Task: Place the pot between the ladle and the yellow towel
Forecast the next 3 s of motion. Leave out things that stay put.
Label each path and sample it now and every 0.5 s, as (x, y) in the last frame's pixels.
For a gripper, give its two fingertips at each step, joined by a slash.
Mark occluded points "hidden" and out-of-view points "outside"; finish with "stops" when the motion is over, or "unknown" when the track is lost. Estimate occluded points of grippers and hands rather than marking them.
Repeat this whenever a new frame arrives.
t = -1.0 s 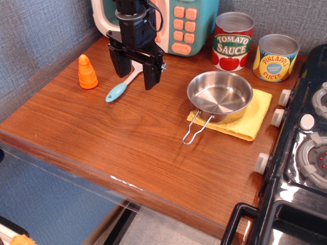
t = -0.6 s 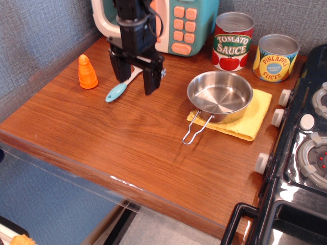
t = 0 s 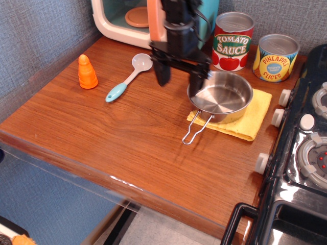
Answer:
small steel pot with wire handle: (219, 99) (218, 99) (216, 100) (187, 92) (159, 83) (158, 84) (162, 84)
black robot gripper: (163, 85)/(193, 95) (174, 98)/(198, 104) (182, 102)/(192, 104) (157, 94)/(165, 96) (131, 87)/(138, 89) (128, 86)/(141, 88) (129, 86)/(151, 89)

